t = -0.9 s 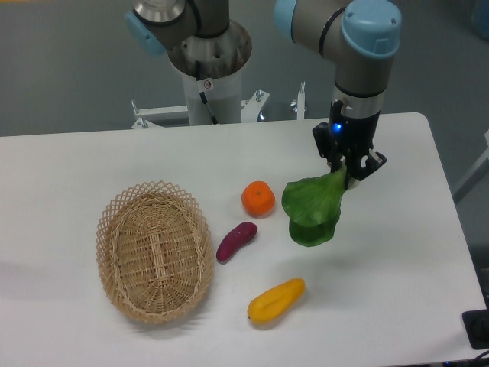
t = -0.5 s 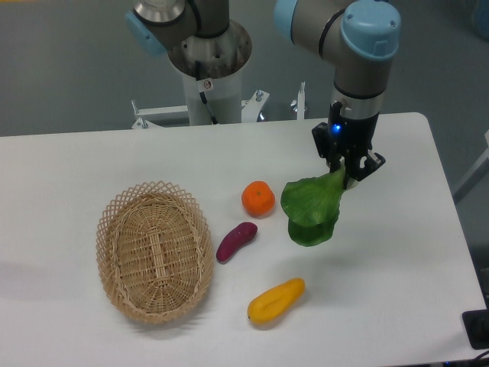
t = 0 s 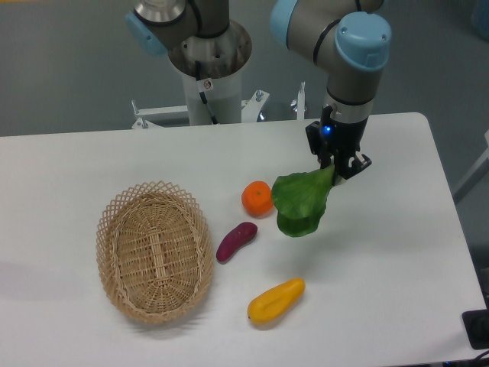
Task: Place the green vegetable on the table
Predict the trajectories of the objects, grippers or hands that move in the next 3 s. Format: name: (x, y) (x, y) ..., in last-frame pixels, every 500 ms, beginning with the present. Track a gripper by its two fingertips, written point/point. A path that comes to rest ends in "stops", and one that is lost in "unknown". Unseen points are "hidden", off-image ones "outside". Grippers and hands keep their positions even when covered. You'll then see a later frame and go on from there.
green leafy bok choy: (304, 199) (317, 194) (324, 197) (321, 203) stops
gripper: (336, 182)/(323, 172) (349, 180)/(339, 170) (355, 186)/(346, 175) (351, 188)/(338, 173) (373, 189)/(346, 163) (393, 173)/(357, 152) (415, 137)/(374, 118)

